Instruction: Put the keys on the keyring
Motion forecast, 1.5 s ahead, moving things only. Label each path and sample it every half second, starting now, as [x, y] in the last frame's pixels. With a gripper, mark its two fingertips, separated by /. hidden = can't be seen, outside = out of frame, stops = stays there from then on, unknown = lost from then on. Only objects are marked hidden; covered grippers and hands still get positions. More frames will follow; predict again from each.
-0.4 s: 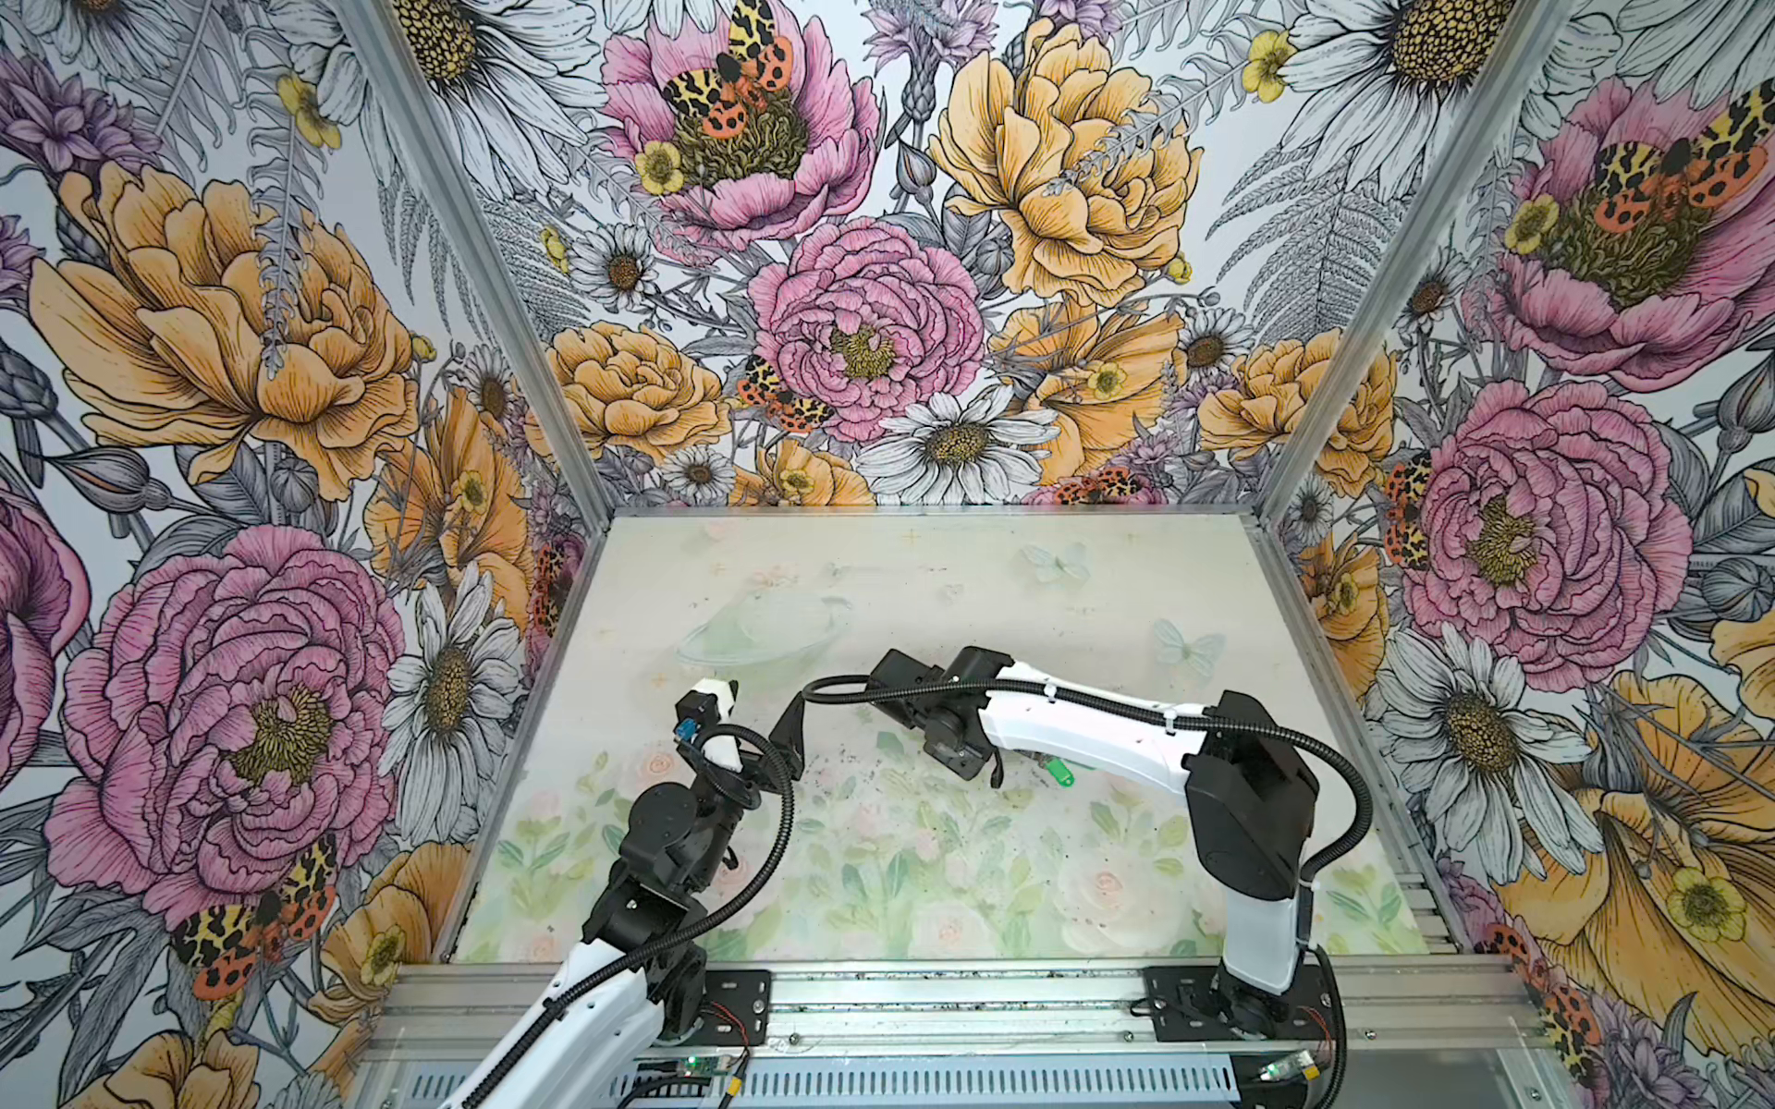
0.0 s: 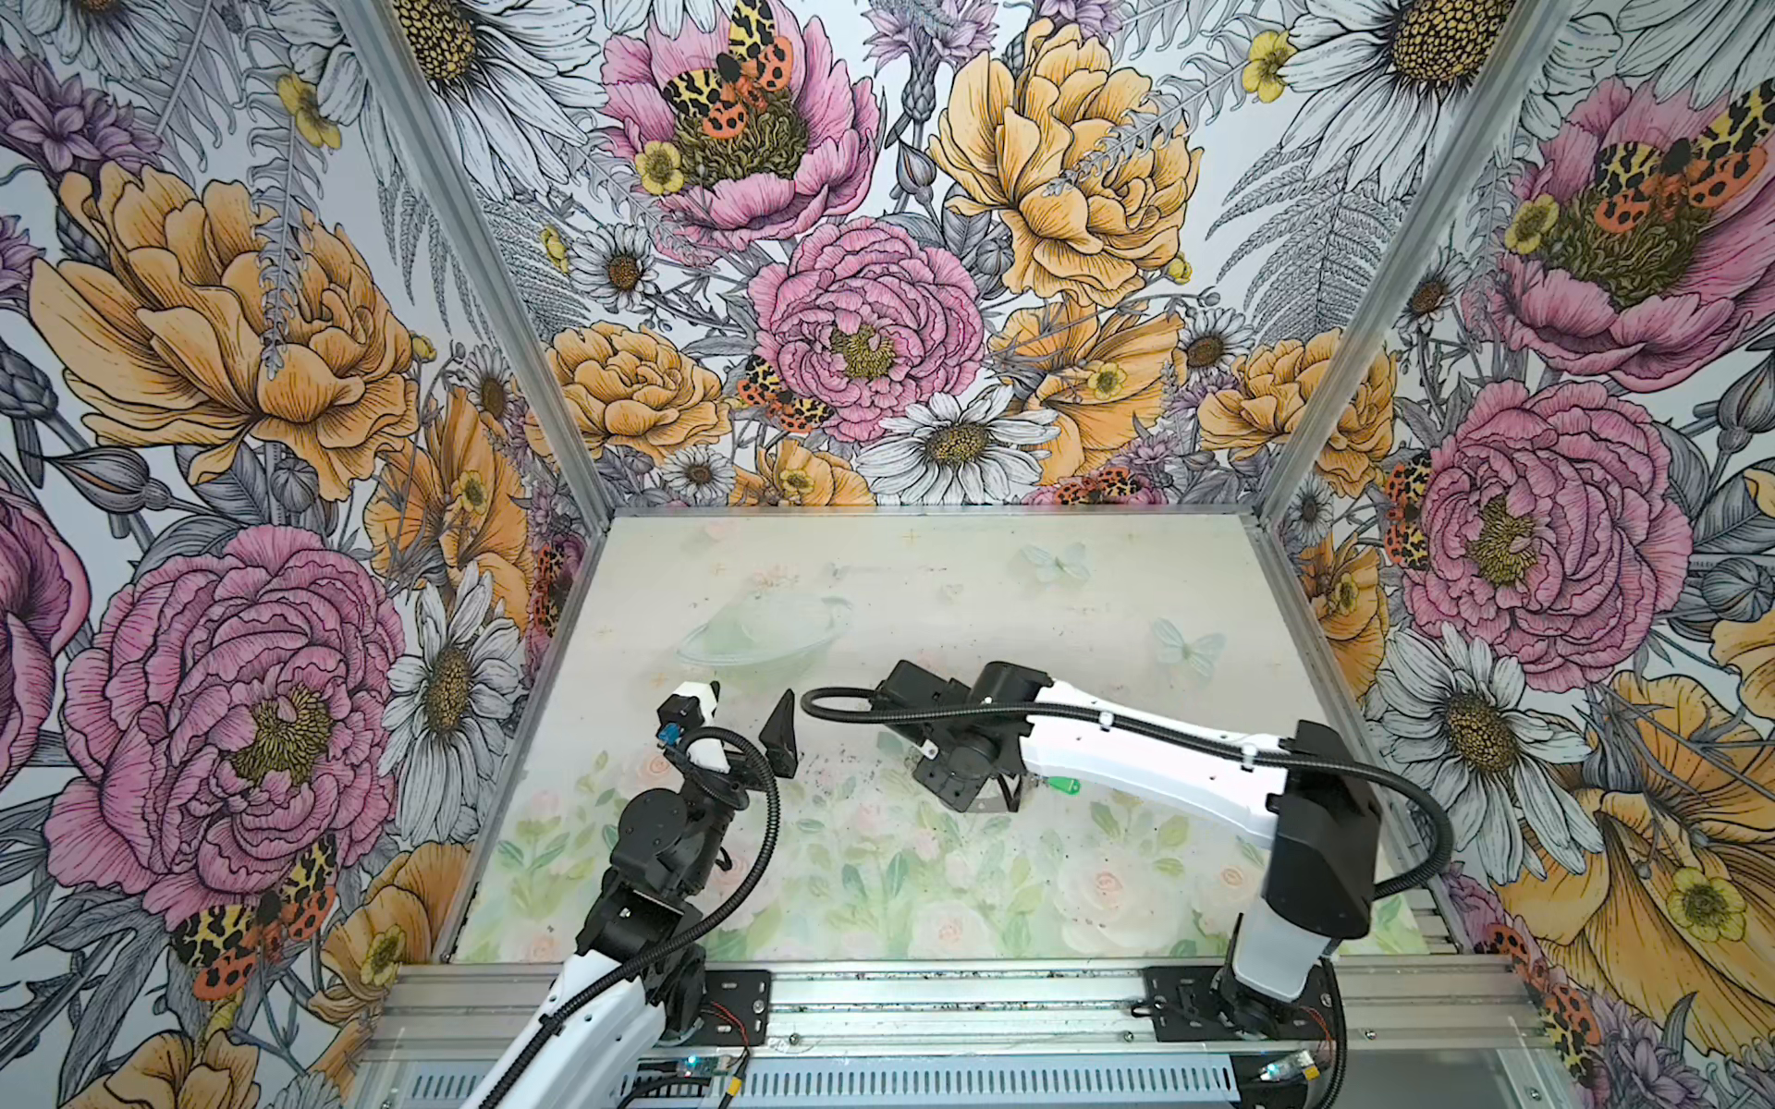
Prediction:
robot's left gripper: [719, 685]/[788, 693] [686, 668]/[762, 656] [657, 656]/[726, 647] [661, 641]/[729, 633]
robot's right gripper: [950, 771]/[966, 747] [1113, 670]/[1147, 659] [1152, 656]/[1187, 653] [1155, 644]/[1223, 649]

